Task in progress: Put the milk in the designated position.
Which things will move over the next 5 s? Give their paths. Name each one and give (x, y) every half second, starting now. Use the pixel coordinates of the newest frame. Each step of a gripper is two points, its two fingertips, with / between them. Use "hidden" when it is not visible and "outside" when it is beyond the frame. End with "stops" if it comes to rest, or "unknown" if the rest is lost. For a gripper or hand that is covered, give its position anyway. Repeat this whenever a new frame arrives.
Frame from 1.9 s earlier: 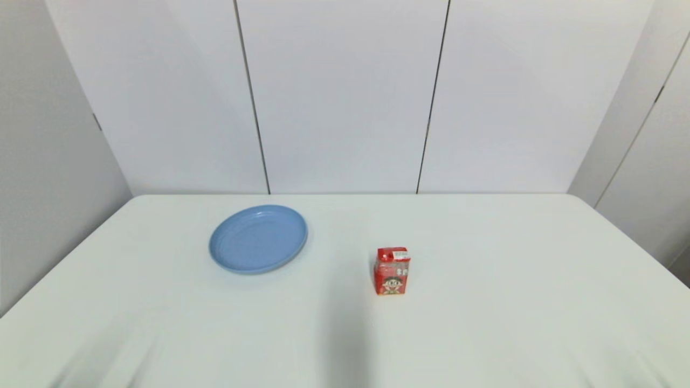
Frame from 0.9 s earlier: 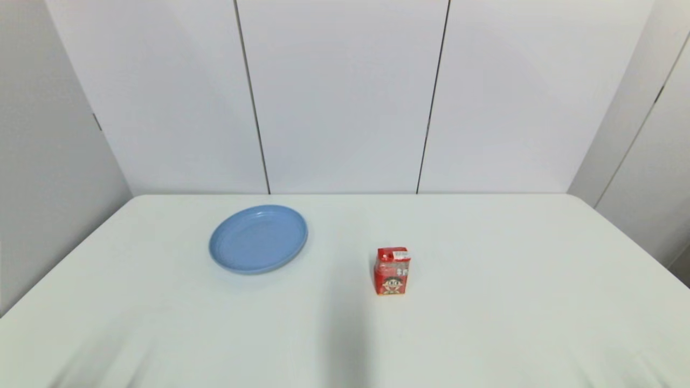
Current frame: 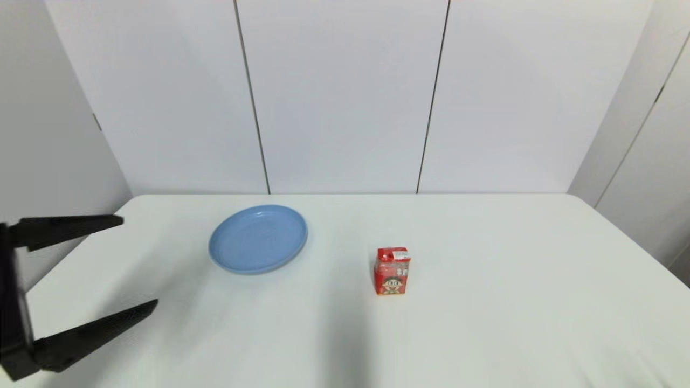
red milk carton: (392, 271) (392, 271) (392, 271) (392, 271) (392, 271) (392, 271) (392, 271) (382, 269) (333, 255) (224, 219) (172, 206)
robot's left gripper: (97, 235)/(143, 304) (276, 231)/(276, 309) (344, 248)/(349, 303) (354, 247)/(367, 288) (374, 248)/(390, 286) (382, 253)/(401, 291) (385, 265)/(393, 281) (385, 275)/(389, 283) (339, 250)/(345, 259) (223, 215)/(233, 220) (157, 209)/(168, 212)

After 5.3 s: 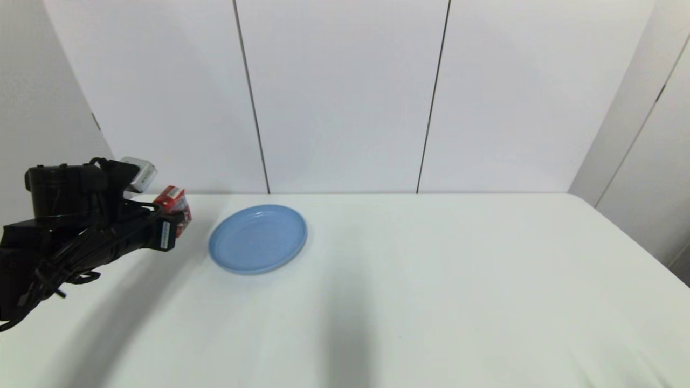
red milk carton: (172, 211) (178, 217) (184, 223) stops
robot's left gripper: (166, 215)/(176, 217) (176, 218)/(185, 220) (180, 228)/(189, 230) (174, 226)/(200, 231) (164, 219)/(201, 225) (129, 204)/(179, 213) (46, 233)/(120, 245) outside/(79, 369) outside outside outside

